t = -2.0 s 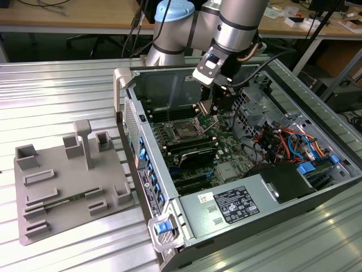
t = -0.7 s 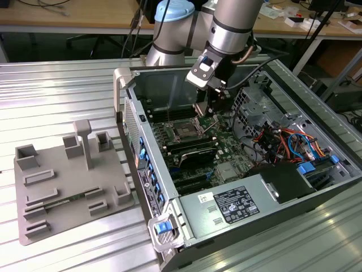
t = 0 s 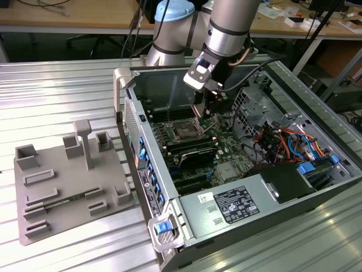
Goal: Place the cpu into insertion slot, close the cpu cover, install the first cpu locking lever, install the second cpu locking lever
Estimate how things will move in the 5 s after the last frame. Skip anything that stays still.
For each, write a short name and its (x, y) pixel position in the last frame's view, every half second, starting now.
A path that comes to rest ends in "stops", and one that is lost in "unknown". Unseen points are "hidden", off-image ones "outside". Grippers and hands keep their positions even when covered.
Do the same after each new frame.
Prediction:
silver square CPU: (199, 110) (198, 111) (196, 111) (195, 112) stops

